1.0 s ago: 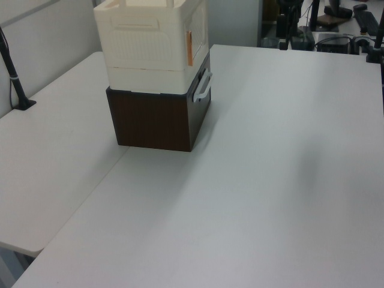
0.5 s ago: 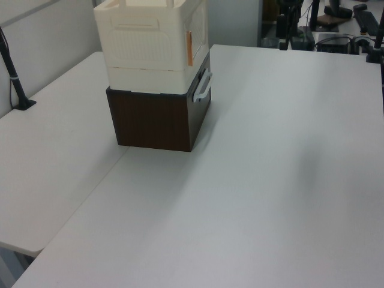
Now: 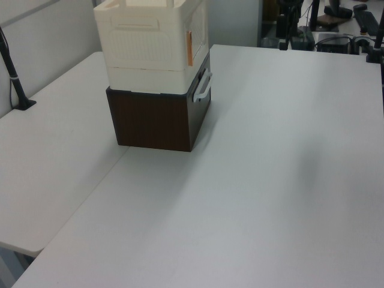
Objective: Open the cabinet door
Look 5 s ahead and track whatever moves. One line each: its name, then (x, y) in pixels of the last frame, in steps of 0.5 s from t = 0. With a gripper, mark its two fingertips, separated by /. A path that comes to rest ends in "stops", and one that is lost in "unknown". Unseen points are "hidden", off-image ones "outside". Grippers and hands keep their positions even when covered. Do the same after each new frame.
gripper: (293, 37)/(284, 50) (292, 36)/(284, 50) (283, 34)/(278, 46) (259, 33)/(253, 45) (223, 30)/(215, 41) (198, 44)/(194, 50) (194, 44)/(191, 48) (193, 45)/(191, 48) (190, 43)/(188, 46) (189, 44)/(188, 46) (194, 44)/(193, 46)

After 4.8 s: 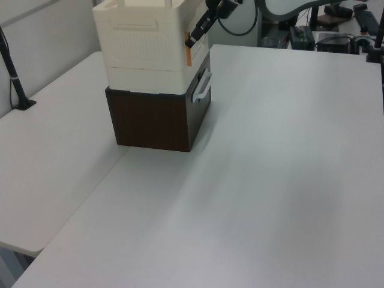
cream cabinet door with copper handle: (194, 33) (199, 33) (203, 34) (204, 34) (204, 34) (204, 34) (207, 33) (225, 30) (243, 21) stops
gripper: (190, 44)/(188, 46) (211, 43)/(208, 47) (248, 32)/(242, 42) (235, 23)/(229, 32) (205, 22)/(198, 30) (194, 24)/(186, 32) (193, 26)/(184, 35) (220, 20)/(214, 32) (255, 6)/(251, 20) (263, 12)/(260, 25) (270, 19)/(268, 32)

